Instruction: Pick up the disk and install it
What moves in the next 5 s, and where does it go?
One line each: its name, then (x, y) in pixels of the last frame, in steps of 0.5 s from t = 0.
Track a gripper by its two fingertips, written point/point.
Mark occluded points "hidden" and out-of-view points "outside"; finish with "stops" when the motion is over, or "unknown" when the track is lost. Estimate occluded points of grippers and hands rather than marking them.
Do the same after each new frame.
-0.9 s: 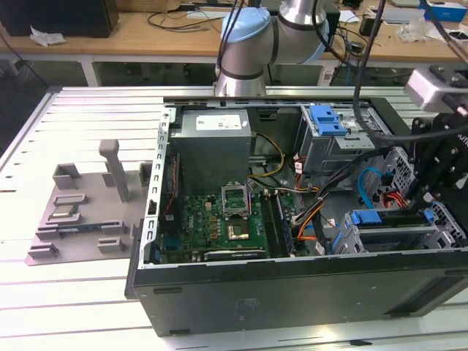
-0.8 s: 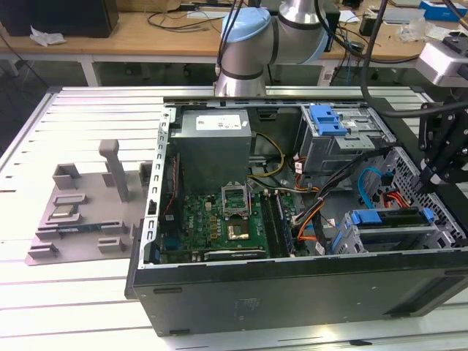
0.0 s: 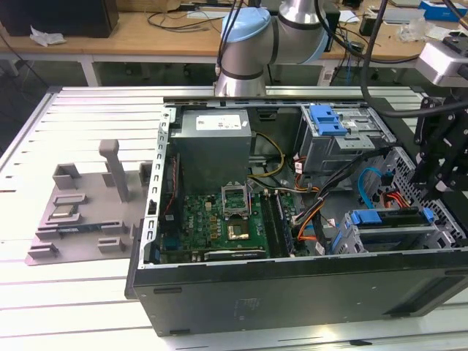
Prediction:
blue SATA cable: (371, 184) (371, 184) (371, 184) (371, 184) (371, 184) (371, 184) (371, 184) (373, 186) (377, 192) stops
gripper: (420, 185)/(428, 197) (417, 180)/(427, 195) (402, 174)/(412, 188) (394, 171)/(403, 186) (384, 173)/(393, 187) (383, 174)/(392, 188) (386, 179)/(388, 183) (390, 186)/(392, 189) (398, 199)/(400, 203) (396, 205)/(399, 208) (397, 206)/(399, 210)

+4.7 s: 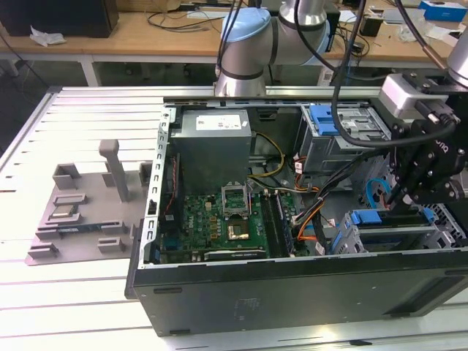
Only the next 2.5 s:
gripper: (397, 205)/(399, 209) (396, 207)/(398, 211) (395, 209)/(397, 213) (395, 205)/(400, 213) (405, 196)/(407, 198) (413, 188)/(413, 189)

